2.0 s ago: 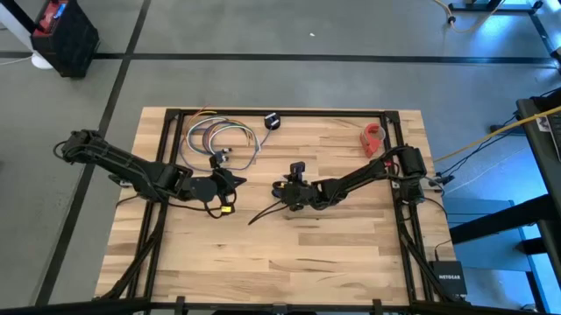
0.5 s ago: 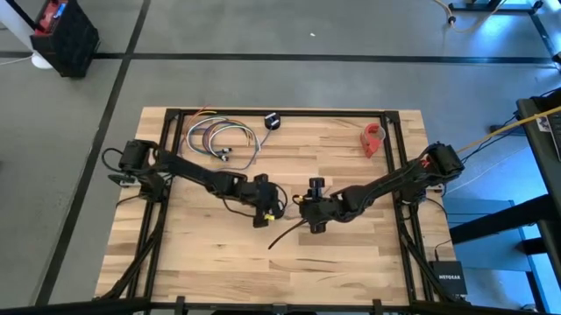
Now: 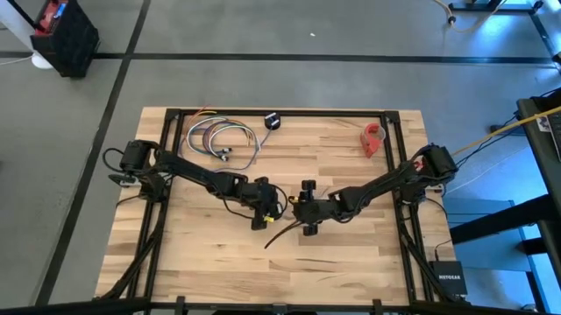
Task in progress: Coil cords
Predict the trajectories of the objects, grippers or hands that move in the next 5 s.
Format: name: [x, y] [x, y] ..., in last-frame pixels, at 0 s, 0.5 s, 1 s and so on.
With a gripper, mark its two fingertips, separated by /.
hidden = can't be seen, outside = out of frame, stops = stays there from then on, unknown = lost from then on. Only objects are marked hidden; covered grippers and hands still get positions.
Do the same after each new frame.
thin gray cord with dark plug: [307, 195] [305, 197] [309, 202] [321, 209] [329, 214] [331, 216] [331, 216] [331, 215] [333, 210] [339, 209] [340, 208]
robot's left gripper: [275, 209]/[275, 209] [275, 209]/[275, 209] [270, 206]/[270, 206] [263, 206]/[263, 206] stops
robot's right gripper: [292, 211]/[292, 200] [287, 211]/[286, 205] [303, 211]/[303, 211] [336, 216]/[336, 216] [353, 223]/[353, 221] [297, 223]/[299, 211] [273, 216]/[275, 206] [272, 212]/[273, 209] [294, 215]/[294, 215] [341, 212]/[341, 212] [365, 209]/[365, 208]

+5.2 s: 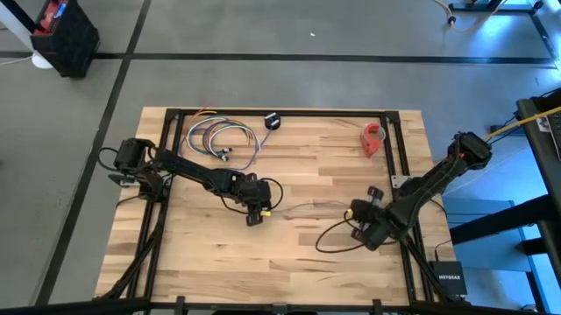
thin gray cord with dark plug: [340, 207] [335, 206] [327, 201] [327, 200] [326, 199] [326, 201] [327, 203] [327, 206] stops
robot's left gripper: [261, 207]/[261, 207] [261, 208]/[261, 208] [262, 208]/[262, 208] [262, 208]/[262, 208] [262, 208]/[262, 208] [263, 208]/[263, 208] [267, 208]/[267, 208] [262, 194]/[262, 194] [261, 193]/[261, 193] [274, 189]/[274, 189] [290, 186]/[290, 186]
robot's right gripper: [353, 212]/[353, 210] [301, 220]/[302, 208] [292, 219]/[291, 208] [292, 221]/[291, 210] [276, 214]/[276, 204] [286, 209]/[286, 208] [308, 211]/[308, 211] [312, 230]/[312, 230] [314, 230]/[314, 229] [310, 206]/[313, 198] [303, 195]/[306, 188]

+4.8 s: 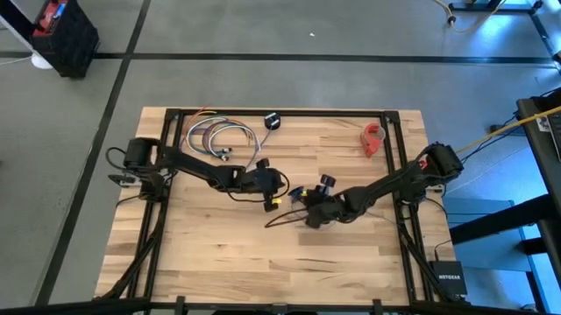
robot's left gripper: [285, 185]/[285, 185] [293, 194]/[293, 194] [284, 192]/[284, 192] [286, 191]/[286, 199] [291, 186]/[291, 192] [288, 191]/[288, 191] [287, 191]/[287, 191] [286, 192]/[286, 192] [286, 192]/[286, 192] [285, 192]/[285, 193] [279, 190]/[279, 191]
robot's right gripper: [306, 201]/[309, 193] [292, 192]/[294, 185] [308, 195]/[310, 187] [323, 207]/[325, 199] [328, 208]/[331, 200] [327, 203]/[330, 196] [325, 206]/[328, 198] [299, 221]/[300, 212] [292, 218]/[293, 210] [298, 214]/[298, 213] [319, 224]/[319, 224]

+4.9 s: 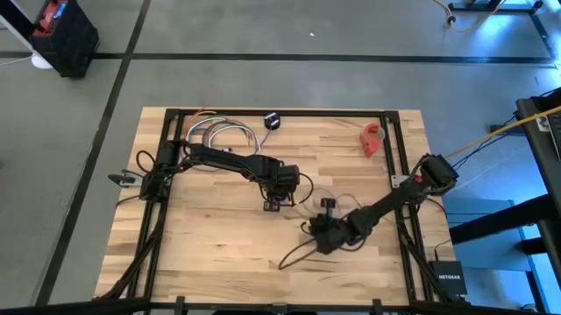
thin gray cord with dark plug: [333, 204] [337, 204] [340, 203] [340, 203] [339, 204] [338, 206] [337, 207] [339, 206] [341, 206] [344, 206] [347, 207]
robot's left gripper: [280, 190]/[280, 190] [275, 190]/[275, 190] [271, 190]/[271, 190] [262, 190]/[262, 190] stops
robot's right gripper: [314, 224]/[314, 224] [338, 221]/[338, 221] [360, 216]/[360, 216] [360, 219]/[361, 217] [337, 225]/[340, 215] [298, 217]/[299, 208] [289, 218]/[289, 209] [297, 209]/[297, 209] [321, 215]/[321, 215] [352, 215]/[352, 215] [352, 220]/[352, 218]

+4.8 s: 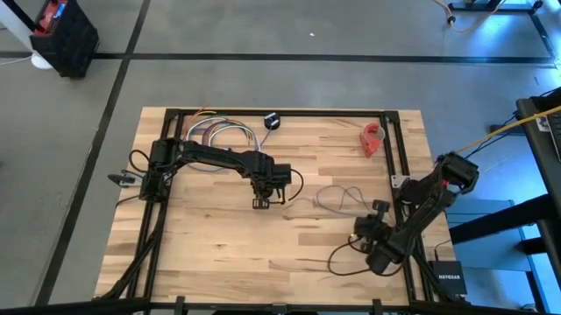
robot's right gripper: [365, 217]/[365, 217] [320, 222]/[323, 212] [287, 214]/[288, 202] [279, 210]/[279, 202] [293, 210]/[293, 210] [323, 217]/[324, 217] [360, 209]/[360, 209] [342, 219]/[345, 211] [348, 216]/[352, 205] [332, 205]/[335, 192] [341, 205]/[344, 192]

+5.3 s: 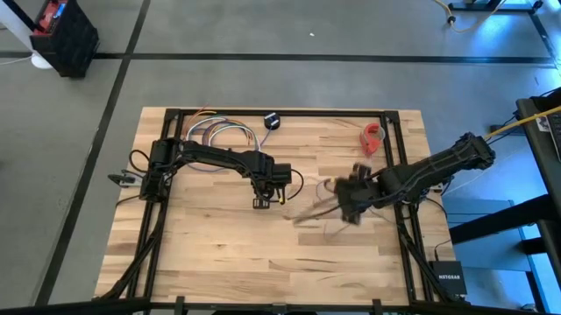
thin gray cord with dark plug: [344, 207] [345, 207] [338, 206] [337, 205] [336, 204] [336, 204] [336, 203] [346, 200] [360, 194] stops
robot's right gripper: [340, 197]/[343, 184] [341, 190]/[345, 178] [318, 165]/[327, 156] [318, 187]/[322, 175] [300, 193]/[302, 182] [293, 196]/[293, 186] [298, 196]/[298, 196] [323, 214]/[323, 214] [357, 217]/[357, 217] [338, 222]/[339, 212] [356, 221]/[359, 208]

